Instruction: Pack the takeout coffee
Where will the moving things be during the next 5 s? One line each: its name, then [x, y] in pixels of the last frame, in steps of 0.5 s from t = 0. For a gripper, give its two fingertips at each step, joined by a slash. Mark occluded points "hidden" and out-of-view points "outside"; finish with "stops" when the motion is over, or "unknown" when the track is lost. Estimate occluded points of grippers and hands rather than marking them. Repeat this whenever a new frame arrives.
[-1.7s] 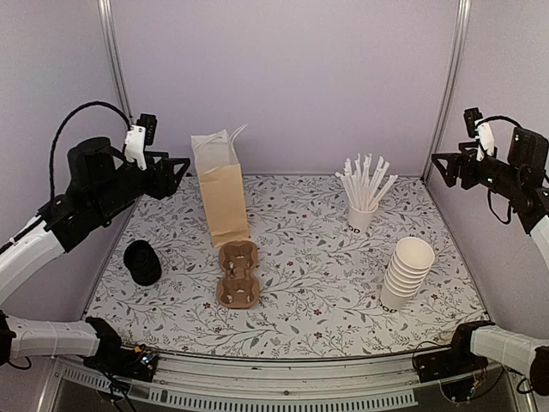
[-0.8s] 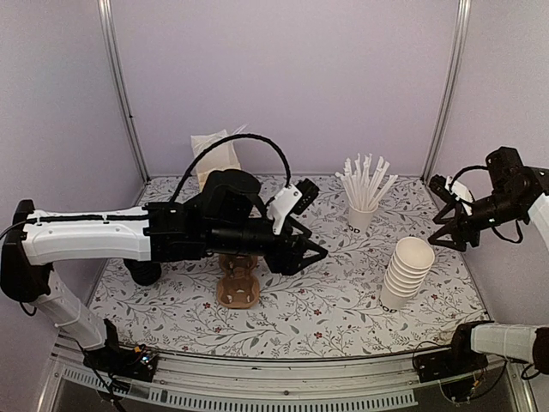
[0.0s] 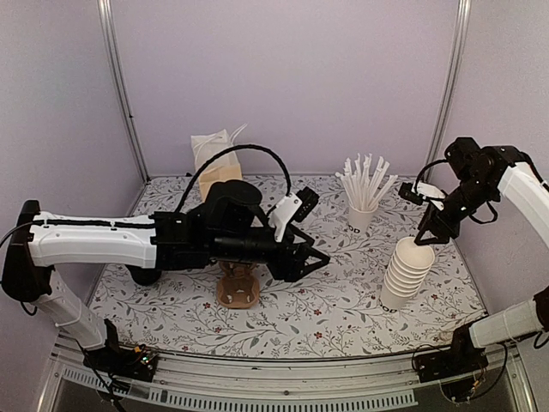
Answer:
white paper cup: [411, 261] [416, 248] [420, 235] [424, 218] [422, 207] [420, 203] [420, 203] [420, 202] [420, 201] [428, 175] [399, 190]
stack of white paper cups: [405, 276] [410, 263] [415, 250] [420, 232] [417, 222] [415, 217] stops
robot's left gripper: [313, 243]/[328, 261] [312, 248]/[326, 266] [308, 256]/[323, 273] [306, 255]/[320, 272] [306, 256]/[320, 274] [306, 257]/[320, 274] [305, 257]/[319, 275] [306, 258]/[320, 275] [306, 258]/[320, 276] [309, 258]/[322, 275] [299, 250]/[314, 267]
robot's right gripper: [417, 242]/[420, 230] [412, 246]/[413, 243] [418, 233]/[419, 233] [431, 204]/[431, 204] [433, 195]/[434, 195] [430, 189]/[438, 187] [412, 198]/[418, 190] [412, 201]/[418, 193] [415, 198]/[415, 197] [425, 172]/[426, 172] [415, 164]/[415, 163]

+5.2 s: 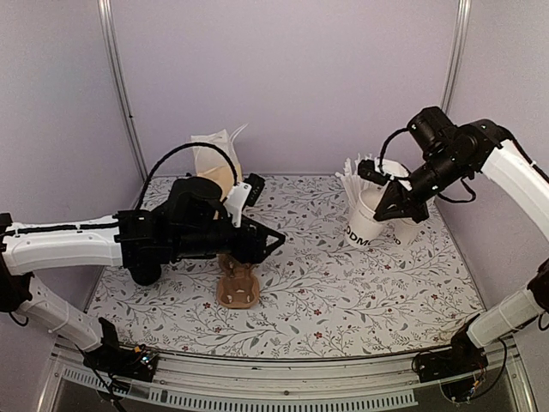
white paper cup: [367, 219] [318, 252] [307, 264] stops
black cup lid: [139, 255] [139, 255] [139, 255] [139, 255] [139, 255] [139, 255] [139, 255] [159, 215] [237, 166] [288, 175] [295, 171]
robot's left gripper: [263, 228]/[283, 238] [178, 224]/[198, 221] [154, 243]/[175, 239] [146, 246]/[165, 241] [147, 256]/[161, 254] [149, 255]/[155, 254] [152, 255]/[154, 255] [168, 213]/[169, 213] [240, 162]/[240, 162] [286, 173]/[286, 173] [292, 171]/[291, 171]
robot's right gripper: [376, 217]/[376, 217] [319, 254]/[319, 254] [305, 268]/[305, 265] [315, 254]/[315, 243] [348, 249]/[349, 238] [346, 249]/[346, 238] [348, 249]/[348, 238] [347, 246]/[347, 234] [343, 220]/[338, 187] [330, 201]/[319, 166] [312, 198]/[303, 167]

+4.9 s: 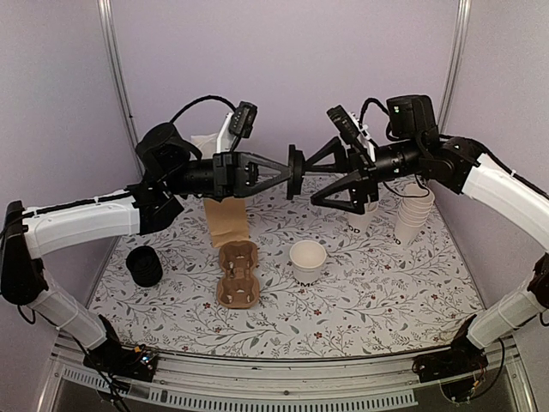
white paper cup: [307, 263] [307, 263] [307, 263] [307, 263] [307, 263] [307, 263] [307, 263] [307, 267] [309, 280] [308, 289] [303, 293]
black cup lid: [295, 172] [295, 167] [294, 164] [294, 165] [309, 167] [345, 185] [355, 190] [355, 192] [355, 203] [357, 217] [349, 231]
robot's left gripper: [291, 171]/[291, 171] [291, 166]/[291, 166] [292, 164]/[292, 164] [293, 164]/[292, 164] [282, 168]/[282, 169] [283, 214]/[299, 214] [286, 241]/[299, 243] [294, 251]/[294, 251] [296, 266]/[297, 266] [296, 275]/[297, 275] [286, 269]/[300, 275]
robot's right gripper: [313, 200]/[304, 169] [307, 191]/[301, 163] [299, 180]/[295, 159] [296, 176]/[293, 161] [310, 177]/[311, 162] [350, 197]/[357, 176] [355, 202]/[363, 181] [354, 204]/[362, 183] [356, 214]/[359, 190] [363, 231]/[361, 205] [356, 246]/[351, 219]

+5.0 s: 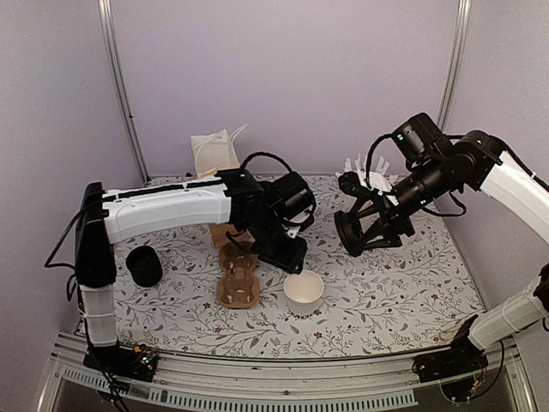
black cup lid: [348, 233] [318, 259] [310, 280] [308, 282] [302, 282] [301, 283] [301, 280] [301, 279] [302, 281] stops
robot's left gripper: [285, 266]/[300, 272] [242, 241]/[259, 244] [231, 235]/[247, 238] [220, 240]/[235, 242] [220, 242]/[234, 245] [220, 244]/[235, 247] [220, 244]/[234, 247] [218, 245]/[233, 248] [219, 245]/[233, 247] [219, 247]/[234, 250] [219, 250]/[233, 253]
robot's right gripper: [355, 248]/[349, 220] [327, 273]/[317, 246] [318, 292]/[309, 266] [316, 294]/[308, 268] [311, 292]/[302, 264] [308, 294]/[299, 266] [308, 289]/[298, 260] [309, 291]/[300, 263] [310, 293]/[300, 264] [311, 296]/[300, 267] [311, 298]/[300, 268]

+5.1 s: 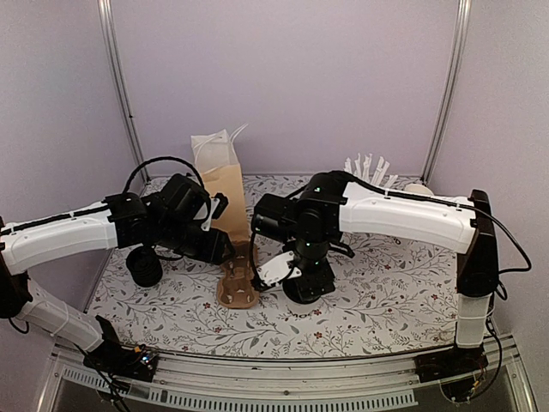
robot's left gripper: [219, 251]/[233, 253] [220, 250]/[234, 253] [242, 247]/[258, 248] [262, 273]/[282, 277] [271, 276]/[290, 279] [277, 274]/[295, 276] [277, 280]/[295, 282] [275, 280]/[293, 281] [276, 276]/[292, 276] [281, 277]/[294, 276] [286, 278]/[296, 277]
robot's right gripper: [311, 298]/[300, 268] [311, 296]/[299, 262] [324, 264]/[318, 231] [337, 290]/[336, 255] [319, 283]/[317, 250] [310, 296]/[306, 261] [308, 294]/[307, 261] [311, 289]/[310, 254] [324, 252]/[329, 236] [320, 271]/[324, 262] [324, 267]/[327, 261]

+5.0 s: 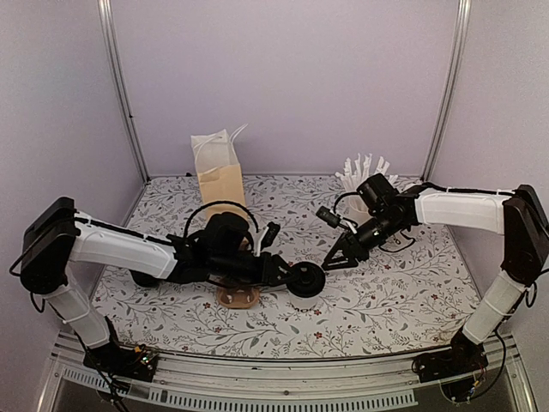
white paper cup: [305, 288] [306, 288] [305, 288] [304, 288] [303, 288] [303, 288] [306, 289] [307, 289] [310, 289] [316, 288] [317, 287]
black cup lid: [305, 279] [307, 280] [306, 280] [304, 279] [303, 279] [304, 280] [307, 280] [308, 280] [311, 281] [317, 279] [318, 278]
robot's left gripper: [286, 278]/[296, 277] [288, 278]/[297, 276] [287, 278]/[295, 275] [280, 269]/[294, 267] [273, 266]/[289, 264] [275, 280]/[286, 276] [281, 283]/[290, 279] [281, 285]/[291, 281] [286, 288]/[294, 284] [294, 288]/[303, 285] [288, 274]/[301, 271]
robot's right gripper: [324, 267]/[327, 261] [323, 272]/[325, 270] [322, 274]/[323, 273] [326, 265]/[327, 261] [327, 266]/[328, 260] [323, 264]/[325, 261] [323, 267]/[326, 264] [323, 270]/[326, 268] [324, 271]/[327, 271] [324, 265]/[326, 264] [328, 260]/[331, 257]

